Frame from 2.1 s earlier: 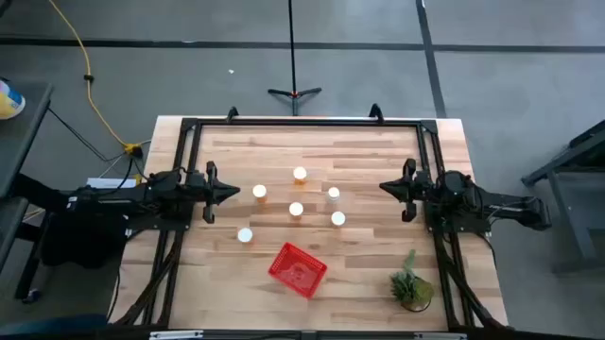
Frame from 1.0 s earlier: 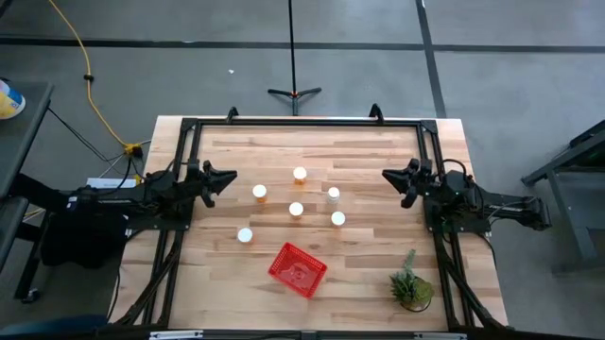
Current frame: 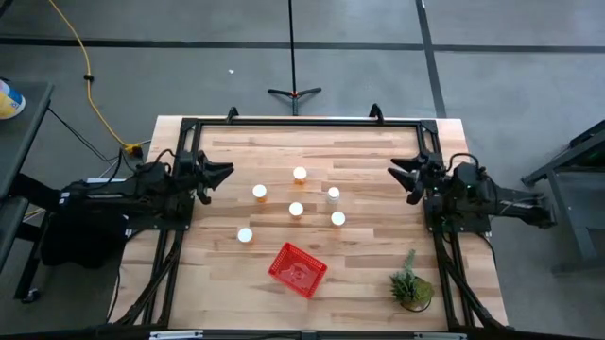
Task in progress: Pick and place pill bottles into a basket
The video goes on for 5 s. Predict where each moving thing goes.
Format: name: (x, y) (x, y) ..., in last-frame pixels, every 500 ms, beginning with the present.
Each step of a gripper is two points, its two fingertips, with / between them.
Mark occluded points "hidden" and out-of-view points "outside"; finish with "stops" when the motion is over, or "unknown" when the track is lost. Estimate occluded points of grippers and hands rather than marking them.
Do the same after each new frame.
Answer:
robot's right gripper: (387, 169)/(390, 161) (393, 169)/(397, 161) (390, 166)/(396, 155) (376, 176)/(381, 164) (368, 180)/(372, 165) (359, 190)/(362, 174) (351, 194)/(354, 178) (345, 193)/(349, 178) (340, 196)/(344, 181) (337, 192)/(343, 177) (334, 198)/(339, 183)

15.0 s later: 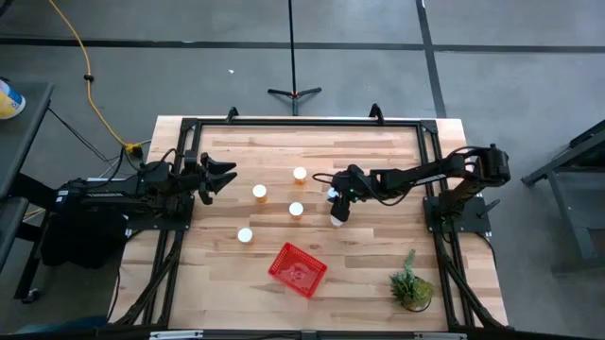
white pill bottle: (332, 195) (332, 192) (331, 189) (329, 187) (327, 185) (325, 185) (322, 185) (319, 186) (317, 188) (315, 190) (313, 191)
robot's right gripper: (328, 199)/(332, 190) (327, 196)/(331, 187) (326, 194)/(330, 185) (324, 189)/(327, 180) (321, 188)/(325, 179) (319, 188)/(323, 180) (318, 188)/(322, 180) (316, 189)/(318, 180) (314, 190)/(315, 181) stops

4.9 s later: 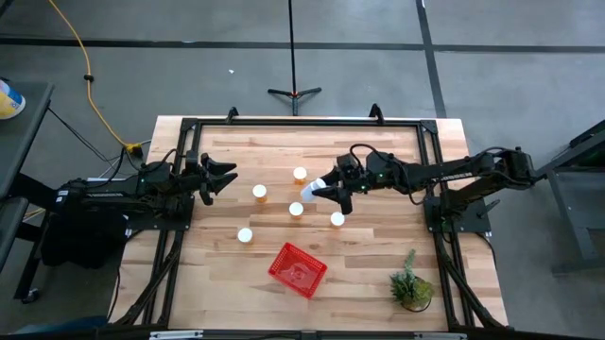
white pill bottle: (313, 191) (312, 191) (313, 194) (313, 198) (314, 200) (316, 204) (319, 209) (322, 214) (327, 221) (332, 227) (333, 228)
robot's right gripper: (312, 191)/(313, 183) (313, 193)/(312, 185) (313, 195)/(312, 188) (315, 200)/(313, 193) (316, 200)/(313, 194) (317, 203)/(314, 198) (320, 207)/(316, 202) (324, 212)/(319, 209) (328, 217)/(323, 214) (334, 225)/(329, 223) (334, 226)/(329, 224)

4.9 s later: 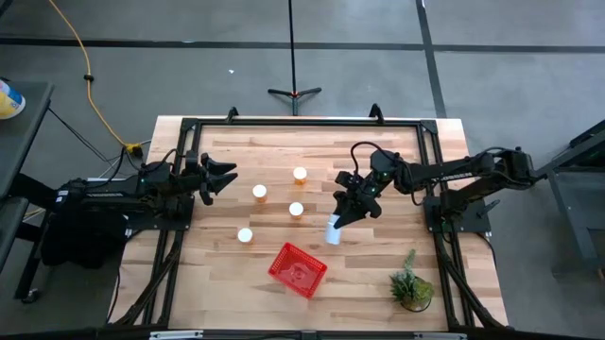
white pill bottle: (334, 229) (331, 226) (327, 222) (324, 218) (321, 214) (319, 211) (317, 209) (316, 206) (314, 200) (314, 212) (313, 209)
robot's left gripper: (236, 165)/(237, 174) (236, 165)/(237, 174) (236, 165)/(237, 174) (237, 168)/(238, 178) (239, 185)/(239, 186) stops
robot's right gripper: (335, 226)/(330, 224) (332, 223)/(327, 221) (327, 219)/(322, 215) (323, 214)/(319, 209) (322, 212)/(318, 208) (320, 209)/(316, 204) (319, 208)/(316, 202) (319, 204)/(314, 198) (318, 200)/(313, 193) (317, 214)/(313, 206) (313, 213)/(312, 205)

